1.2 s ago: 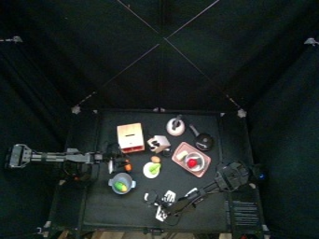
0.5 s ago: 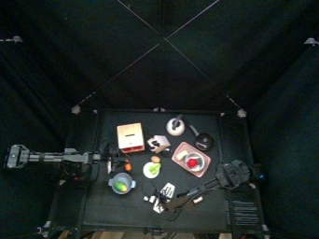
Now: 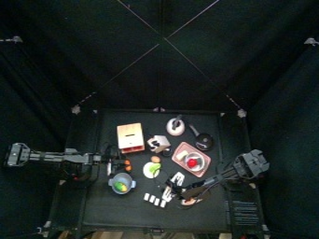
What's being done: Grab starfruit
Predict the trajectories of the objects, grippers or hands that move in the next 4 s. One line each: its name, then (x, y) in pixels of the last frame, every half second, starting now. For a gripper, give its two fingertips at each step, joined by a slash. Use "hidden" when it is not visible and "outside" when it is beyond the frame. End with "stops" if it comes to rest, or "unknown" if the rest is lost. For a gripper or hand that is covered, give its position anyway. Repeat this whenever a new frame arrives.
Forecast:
left gripper: (131, 165)/(131, 167) (134, 160)/(133, 166) (151, 157)/(148, 170) (155, 158)/(156, 174) (155, 159)/(157, 173) (154, 162)/(156, 175) (153, 163)/(157, 174) (153, 164)/(157, 172) (153, 165)/(156, 171)
right gripper: (159, 188)/(165, 176) (171, 175)/(178, 164) (184, 170)/(190, 158) (186, 170)/(192, 159) stops

